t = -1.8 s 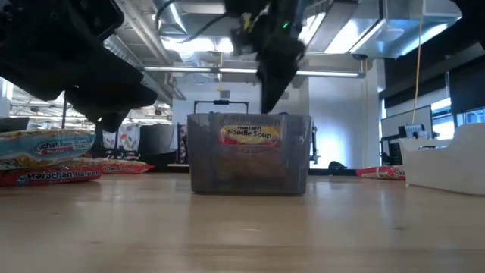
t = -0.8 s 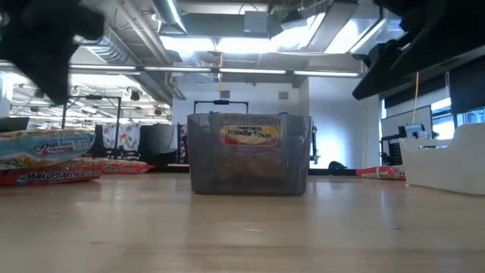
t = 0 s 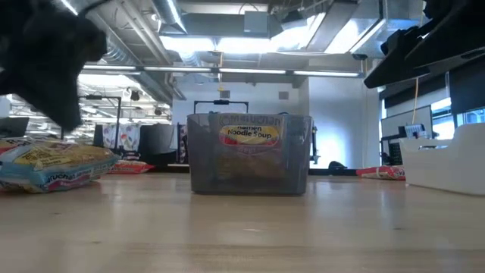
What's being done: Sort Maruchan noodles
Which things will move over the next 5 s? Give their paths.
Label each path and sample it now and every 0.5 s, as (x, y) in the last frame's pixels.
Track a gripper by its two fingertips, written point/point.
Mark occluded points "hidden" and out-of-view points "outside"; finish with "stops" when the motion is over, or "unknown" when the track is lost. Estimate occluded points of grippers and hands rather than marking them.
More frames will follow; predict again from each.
blue Maruchan beef ramen packet: (55, 167) (76, 179) (124, 191) (144, 196) (152, 196) (165, 195) (179, 194) (195, 194) (210, 193) (226, 193) (275, 150)
left gripper: (77, 128)/(69, 130) (85, 153)/(76, 153) (159, 121)/(148, 127) (107, 133)/(97, 139) (57, 151)/(47, 155) (63, 153)/(52, 158) (70, 155)/(58, 161) (92, 167)/(79, 176) (115, 180)/(101, 192) (138, 193)/(123, 208) outside
right gripper: (364, 83)/(368, 87) (361, 82)/(366, 86) (368, 91)/(375, 98) (335, 119)/(341, 128) (318, 140)/(324, 149) (329, 147)/(336, 156) (340, 155)/(348, 163) (304, 141)/(339, 166) (267, 127)/(331, 170) (230, 113)/(322, 173) (293, 85)/(357, 130)

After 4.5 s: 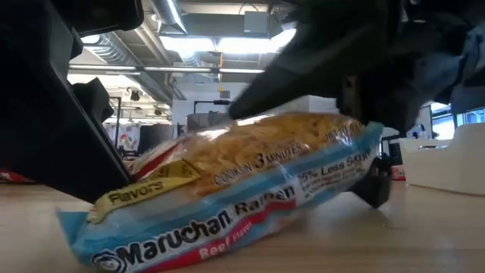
blue Maruchan beef ramen packet: (226, 193) (275, 150) (323, 108) (365, 68) (379, 38) (393, 8) hidden hidden hidden (294, 38) (294, 39)
left gripper: (138, 193)/(123, 208) outside outside outside outside (314, 43)/(208, 78) (327, 9)/(224, 56) (324, 0)/(228, 52) (317, 14)/(208, 70) (312, 28)/(187, 88) (314, 27)/(188, 89)
right gripper: (230, 113)/(322, 173) (293, 85)/(357, 130) (355, 57)/(392, 87) (405, 35)/(421, 53) outside outside outside outside outside outside outside

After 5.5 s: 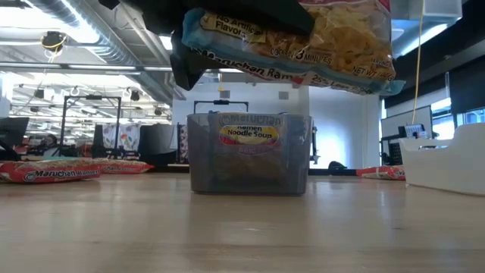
blue Maruchan beef ramen packet: (294, 39) (297, 32) (298, 30) (308, 33) (300, 49) (279, 74) (259, 99) (250, 121) (249, 141) (252, 149) (252, 150)
left gripper: (314, 27)/(188, 89) (318, 16)/(189, 87) (320, 14)/(190, 87) (332, 8)/(203, 92) (300, 16)/(196, 79) (237, 35)/(174, 56) (174, 53)/(153, 33) (151, 59)/(147, 20) (155, 55)/(150, 13) (157, 56)/(156, 15) (158, 58)/(159, 23)
right gripper: outside outside outside outside outside outside (245, 102)/(256, 97) (245, 113)/(255, 110) (246, 132)/(252, 130) (248, 112)/(253, 112) (273, 68)/(278, 70)

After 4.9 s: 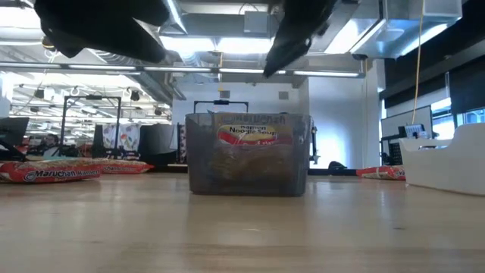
blue Maruchan beef ramen packet: hidden hidden hidden hidden hidden hidden hidden (27, 183) (47, 180) (36, 175) (89, 186)
left gripper: (164, 58)/(167, 17) (133, 58)/(126, 44) (89, 33)/(79, 33) outside outside outside outside (0, 163)/(0, 163) (13, 155)/(5, 157) outside outside
right gripper: (264, 75)/(269, 76) (309, 41)/(315, 44) (358, 42)/(332, 51) (378, 54)/(330, 65) (377, 54)/(330, 64) (370, 54)/(327, 63) (370, 54)/(327, 63) (370, 54)/(327, 63) (372, 53)/(329, 63) (369, 51)/(327, 62) (365, 47)/(325, 59)

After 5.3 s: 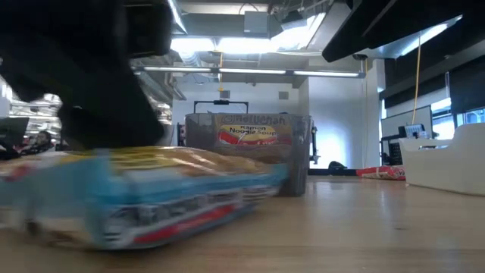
blue Maruchan beef ramen packet: (133, 196) (135, 195) (135, 195) (145, 190) (150, 190) (163, 202) (161, 204) (140, 203) (153, 204) (149, 196) (142, 155)
left gripper: (161, 142)/(140, 154) (100, 126)/(90, 131) (77, 158)/(42, 170) (59, 159)/(23, 165) (141, 64)/(137, 111) (167, 148)/(155, 157) (164, 146)/(153, 157) outside (32, 163)/(19, 168) (42, 154)/(28, 160) (54, 111)/(36, 118)
right gripper: (364, 44)/(324, 58) (323, 51)/(329, 55) (265, 82)/(271, 122) (292, 176)/(299, 184) (293, 64)/(295, 114) (258, 116)/(289, 151) (246, 151)/(300, 177) (246, 149)/(294, 182) (216, 139)/(286, 176) (194, 122)/(276, 170) (157, 63)/(251, 145)

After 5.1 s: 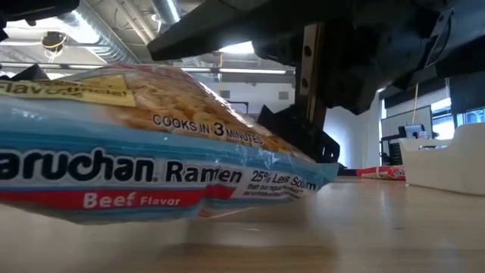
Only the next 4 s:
blue Maruchan beef ramen packet: (140, 147) (132, 150) (124, 151) (121, 150) (125, 154) (125, 152) (120, 133) (116, 88) (178, 36)
left gripper: (57, 102)/(38, 110) outside outside outside (67, 80)/(48, 88) (99, 84)/(80, 92) (134, 80)/(116, 87) outside outside
right gripper: (150, 52)/(246, 140) (158, 72)/(232, 130) (164, 89)/(220, 121) (163, 89)/(218, 121) (165, 90)/(220, 123) (165, 87)/(219, 120) (159, 71)/(215, 105) (154, 19)/(208, 66) outside

